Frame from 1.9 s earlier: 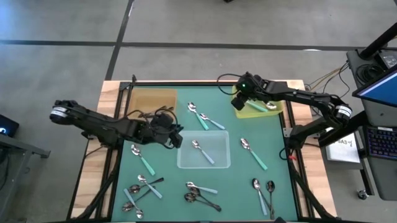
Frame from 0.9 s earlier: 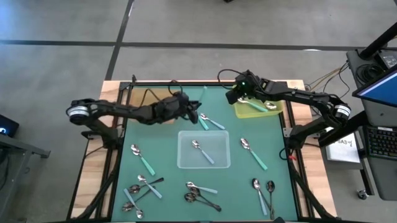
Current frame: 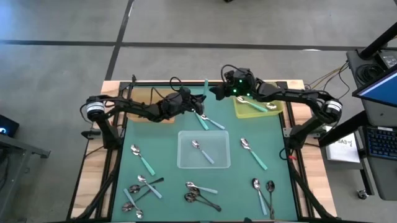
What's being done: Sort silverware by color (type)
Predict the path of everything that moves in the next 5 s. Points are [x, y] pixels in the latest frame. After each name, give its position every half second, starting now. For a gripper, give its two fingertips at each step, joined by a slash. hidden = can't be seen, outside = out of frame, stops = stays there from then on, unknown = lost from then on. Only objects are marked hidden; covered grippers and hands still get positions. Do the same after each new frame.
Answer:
green-handled spoon: [205, 97] [205, 96] [205, 96] [206, 96] [207, 97] [208, 97] [235, 89] [255, 93] [256, 100] stops
robot's left gripper: [205, 95]/[205, 95] [205, 95]/[206, 96] [206, 95]/[207, 96] [206, 96]/[207, 96] [208, 97]/[208, 97] [207, 95]/[208, 97] [210, 104]/[212, 108] [209, 112]/[210, 115] [191, 125]/[193, 128] [147, 143]/[152, 144] [138, 158]/[144, 158]
robot's right gripper: [210, 89]/[212, 88] [204, 90]/[206, 89] [204, 87]/[205, 87] [204, 87]/[204, 87] [203, 87]/[206, 86] [205, 86]/[205, 86] [226, 83]/[227, 83] [251, 84]/[252, 83] [246, 87]/[250, 83] stops

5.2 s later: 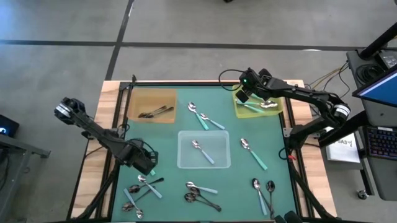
green-handled spoon: [143, 160] hidden hidden hidden hidden [192, 97] [199, 94] [205, 91] [207, 90] stops
robot's left gripper: [141, 160]/[146, 160] [142, 164]/[147, 164] [145, 165]/[147, 165] [155, 145]/[156, 145] [167, 113]/[168, 113] [190, 101]/[191, 102] [205, 96]/[205, 96] [206, 94]/[207, 95] [209, 94]/[210, 95] stops
robot's right gripper: [247, 85]/[251, 81] [247, 85]/[251, 81] [247, 85]/[251, 82] [238, 93]/[240, 90] [215, 101]/[216, 99] [207, 105]/[210, 101] [208, 105]/[211, 101] [209, 104]/[212, 101] [208, 103]/[211, 99] [208, 100]/[211, 98] [209, 99]/[210, 98]

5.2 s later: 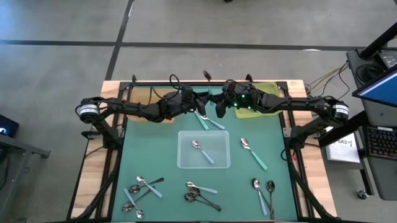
green-handled spoon: [210, 90] [241, 91] [250, 97] stops
blue-handled spoon: [150, 186] [150, 186] [150, 186] [150, 186] hidden hidden hidden hidden hidden [192, 148] [198, 155]
robot's left gripper: [210, 93]/[212, 95] [209, 97]/[212, 100] [203, 111]/[205, 115] [155, 144]/[158, 148] [154, 181]/[155, 187] [156, 192]/[154, 198] [158, 189]/[157, 193] [156, 185]/[156, 186] [183, 147]/[183, 149] [200, 144]/[200, 149] [179, 146]/[179, 153]
robot's right gripper: [211, 96]/[212, 95] [238, 94]/[239, 94] [251, 101]/[252, 100] [250, 101]/[254, 97] [247, 98]/[251, 94] stops

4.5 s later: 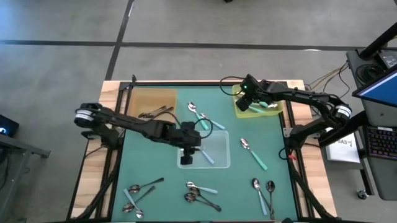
blue-handled spoon: [192, 148] [198, 155] [201, 158] stops
dark metal spoon: [146, 185] [146, 185] [146, 185] [146, 185] hidden hidden hidden [153, 103] [156, 103] stops
robot's left gripper: [200, 144]/[200, 149] [179, 146]/[179, 153] [155, 175]/[156, 181] [148, 180]/[150, 187] [147, 178]/[148, 178] [150, 148]/[150, 148] [149, 107]/[149, 107] [151, 96]/[152, 97] [168, 132]/[170, 134] [156, 160]/[159, 162] [138, 188]/[142, 189]

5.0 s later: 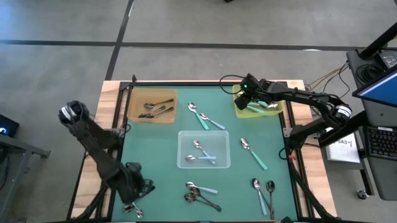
blue-handled spoon: [133, 203] hidden hidden hidden hidden [150, 189] [151, 189] [152, 189] [157, 183] hidden hidden
dark metal spoon: [138, 199] [138, 199] [138, 199] [143, 197] [147, 192] [148, 188] [148, 188] [148, 188] hidden [148, 188] [148, 188]
robot's left gripper: [138, 188]/[142, 189] [125, 195]/[135, 197] [128, 202]/[137, 203] [135, 204]/[144, 205] [146, 198]/[152, 199] [145, 193]/[151, 194] [147, 193]/[152, 195] [149, 193]/[152, 194] [154, 189]/[154, 189] [172, 162]/[172, 162] [199, 149]/[199, 149]

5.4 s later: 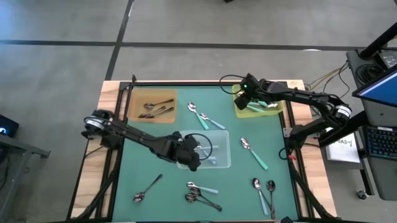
dark metal spoon: [148, 188] [148, 188] [148, 188] [150, 185] [156, 177] [172, 159] [185, 143] [194, 134] hidden [159, 111] [158, 114]
robot's left gripper: [192, 148]/[194, 150] [164, 172]/[169, 178] [148, 182]/[154, 187] [149, 184]/[151, 185] [159, 175]/[159, 175] [177, 157]/[177, 157] [188, 137]/[188, 137] [199, 117]/[199, 117] [191, 110]/[191, 110] [167, 91]/[167, 91] [176, 96]/[179, 99]
robot's right gripper: [243, 96]/[248, 92] [243, 96]/[248, 92] [243, 96]/[248, 92] [243, 96]/[248, 92] [243, 95]/[248, 92] [243, 95]/[247, 91] [240, 97]/[244, 95] [222, 110]/[224, 107] [221, 113]/[222, 109] [221, 113]/[222, 109] [229, 104]/[231, 100]

